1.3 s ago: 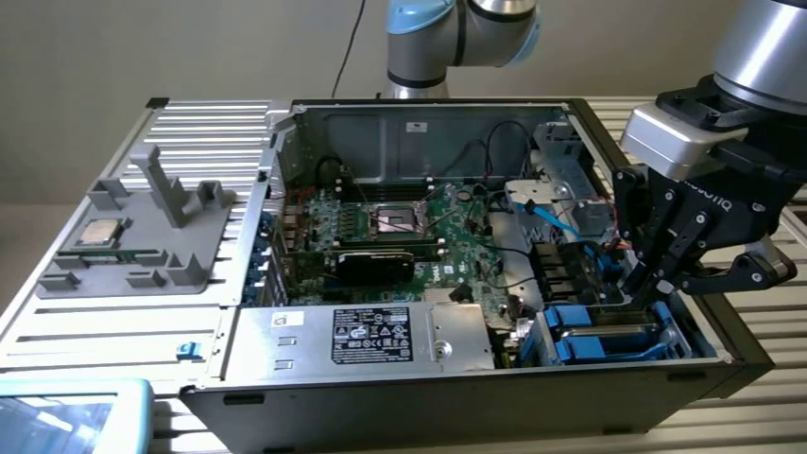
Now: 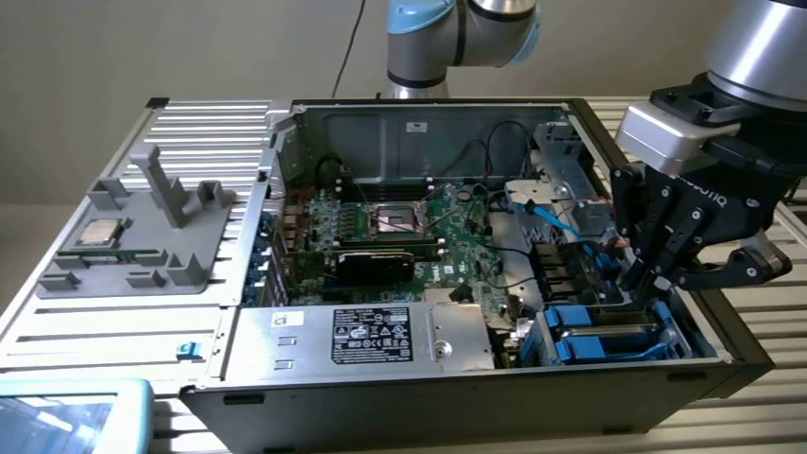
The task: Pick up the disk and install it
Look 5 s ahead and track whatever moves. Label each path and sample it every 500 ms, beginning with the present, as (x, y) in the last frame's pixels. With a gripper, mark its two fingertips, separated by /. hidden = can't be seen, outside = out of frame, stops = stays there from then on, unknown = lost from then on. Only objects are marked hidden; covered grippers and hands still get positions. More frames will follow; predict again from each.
black power cable connector: (629, 299) (628, 298) (627, 297) (626, 296) (625, 295) (622, 295) (618, 296) stops

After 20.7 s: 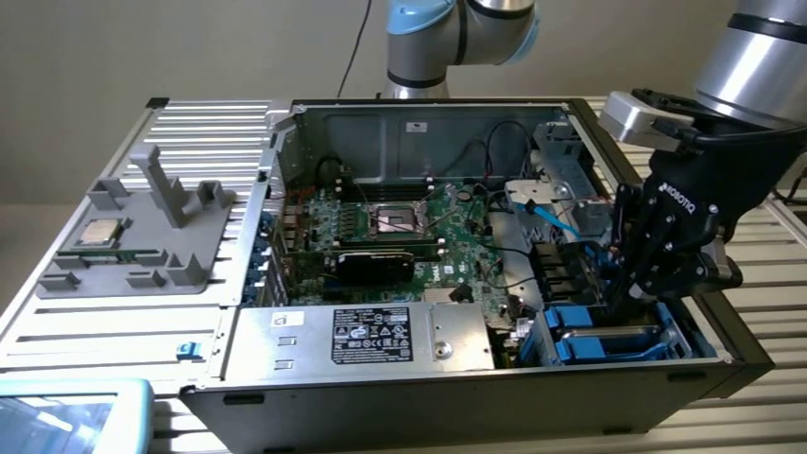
gripper: (619, 302)/(623, 308) (620, 304)/(623, 309) (621, 304)/(624, 309) (620, 304)/(624, 309) (619, 305)/(623, 310) (619, 305)/(623, 310) (618, 301)/(625, 313) (620, 293)/(631, 310) (637, 281)/(650, 298) (646, 268)/(659, 285) (649, 257)/(663, 273)

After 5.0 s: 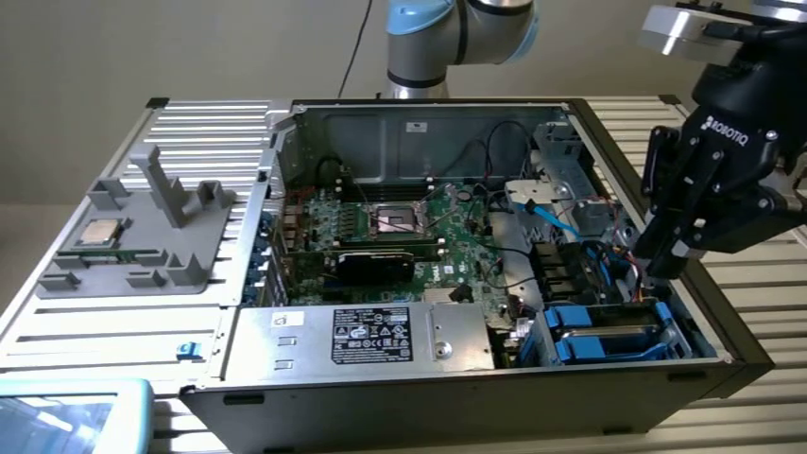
gripper: (649, 257)/(663, 273) (645, 252)/(658, 268) (638, 250)/(651, 266) (626, 250)/(639, 266) (613, 244)/(624, 259) (614, 240)/(625, 255) (614, 240)/(626, 255) (614, 240)/(626, 255) (614, 240)/(625, 255) (612, 242)/(624, 257) (611, 248)/(622, 263)

